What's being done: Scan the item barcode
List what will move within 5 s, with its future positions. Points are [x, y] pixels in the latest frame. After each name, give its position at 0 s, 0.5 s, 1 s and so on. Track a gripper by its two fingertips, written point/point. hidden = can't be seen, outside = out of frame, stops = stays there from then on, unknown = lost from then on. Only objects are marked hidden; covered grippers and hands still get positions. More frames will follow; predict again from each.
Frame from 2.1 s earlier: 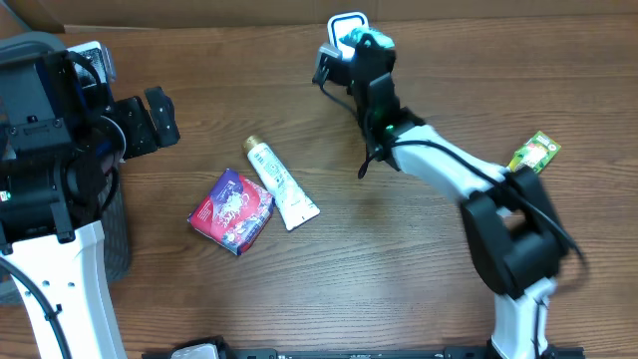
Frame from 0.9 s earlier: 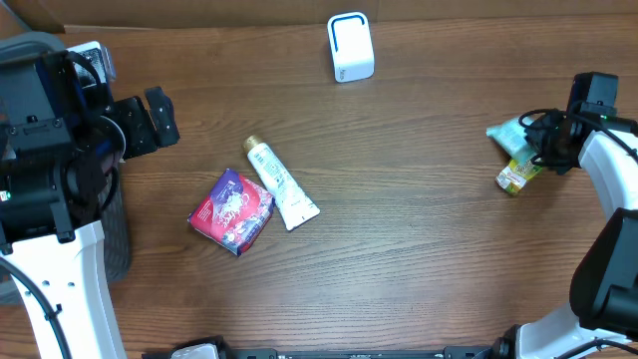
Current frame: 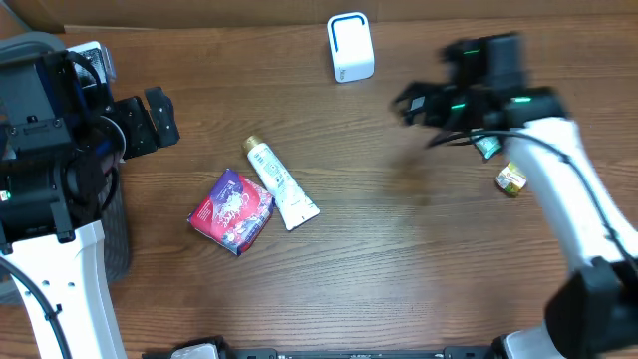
white tube with gold cap: [281, 184] [281, 184] [281, 184] [300, 165] [320, 138] [345, 87] [362, 66] [368, 57] [373, 47] [379, 30] [371, 20]
robot's right gripper: [383, 111]/[419, 113] [285, 176]/[310, 162] [269, 180]/[289, 169] [286, 175]/[287, 175] [326, 119]/[326, 119] [344, 96]/[344, 95] [374, 55]/[375, 55] [383, 13]/[384, 12] [385, 43]/[386, 42] [383, 38]/[384, 37] [376, 25]/[377, 24]

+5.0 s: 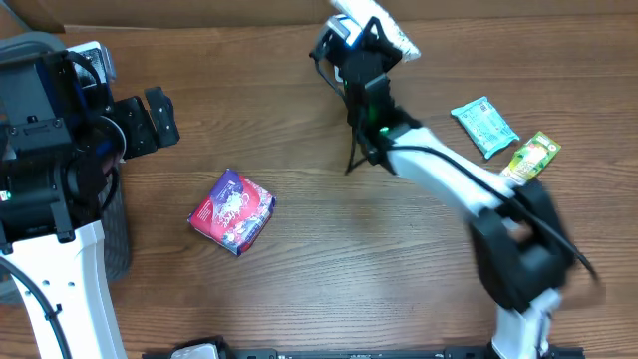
teal wipes packet: [484, 127] [484, 127] [484, 127] [484, 127] [476, 122] [471, 119] stops
white tube with gold cap: [371, 20] [477, 48] [554, 99] [532, 130] [521, 138] [514, 143] stops
pink and purple pack: [231, 211] [231, 211] [231, 211] [231, 211] [231, 211] [231, 211] [231, 211] [231, 211] [231, 209] [283, 177] [326, 174]
robot's right gripper: [376, 25]/[377, 24] [483, 57]/[484, 57] [550, 99]/[550, 100] [526, 127]/[527, 128] [512, 124]/[530, 145] [420, 96]/[447, 108] [288, 172]/[318, 166] [253, 197]/[279, 184] [259, 202]/[267, 198] [297, 186]/[298, 186] [359, 162]/[360, 161]

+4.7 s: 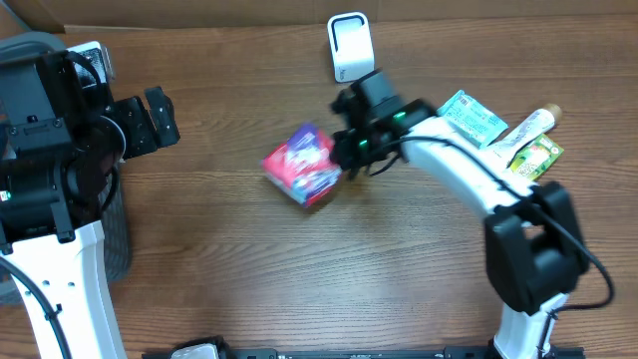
pink and purple pack: [304, 165] [341, 181] [340, 185] [340, 185] [339, 186] [340, 186] [343, 184] [343, 184] [344, 183] [351, 171] [372, 142]
robot's right gripper: [333, 159]/[334, 159] [361, 167]/[367, 161] [353, 173]/[373, 137] [339, 154]/[381, 161] [352, 179]/[377, 192] [353, 182]/[369, 188] [359, 169]/[383, 160] [352, 161]/[380, 167] [358, 182]/[366, 184] [365, 169]/[366, 170] [382, 148]/[382, 148]

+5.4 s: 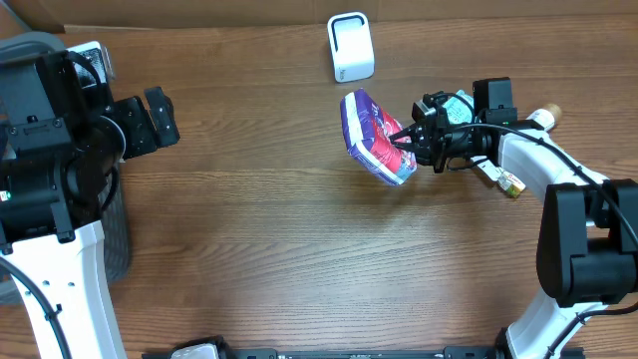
pink and purple pack: [378, 138] [385, 131] [395, 146] [401, 159] [399, 167] [397, 175] [388, 190] [379, 206] stops
robot's right gripper: [386, 145]/[386, 146] [392, 141]/[392, 142] [393, 163]/[393, 164] [432, 142]/[432, 142] [428, 167]/[428, 167] [407, 185]/[415, 179] [323, 214]/[359, 188] [350, 149]/[395, 142] [404, 175]/[435, 179] [408, 203]/[428, 206] [398, 208]/[420, 210]

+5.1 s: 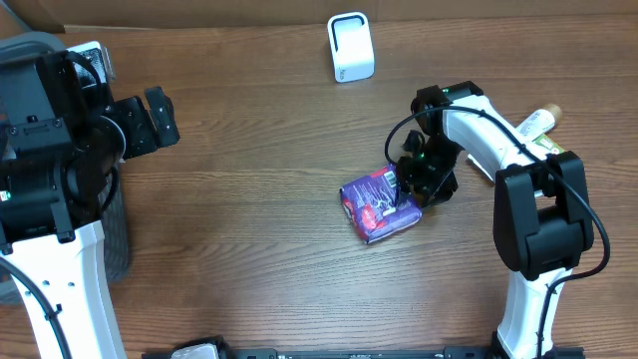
pink and purple pack: [381, 203] [369, 172] [366, 170] [366, 170] [365, 170] [363, 171] [361, 171] [360, 171] [360, 169] [360, 163] [357, 157]
robot's right gripper: [399, 203]/[422, 205] [382, 165]/[408, 160] [387, 129]/[417, 136] [394, 148]/[425, 163] [381, 175]/[403, 195] [368, 181]/[383, 195] [373, 180]/[388, 186] [378, 162]/[404, 175] [371, 183]/[388, 197] [370, 172]/[382, 182] [371, 175]/[375, 177]

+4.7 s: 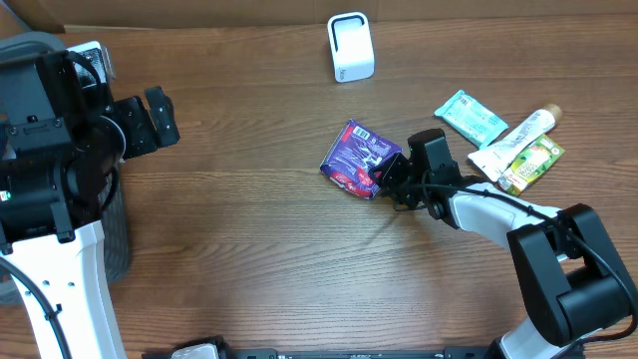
pink and purple pack: [360, 160] [354, 155] [353, 141] [369, 96] [385, 50] [396, 16] [363, 30] [374, 26] [379, 20] [377, 19] [372, 17]
robot's right gripper: [372, 174]/[379, 180] [363, 168]/[366, 170] [378, 143]/[380, 142] [406, 97]/[408, 97] [426, 2]/[428, 1] [401, 29]/[402, 28] [367, 40]/[368, 39] [385, 33]/[385, 31] [388, 32]/[388, 31] [386, 25]/[386, 24] [380, 23]/[381, 22]

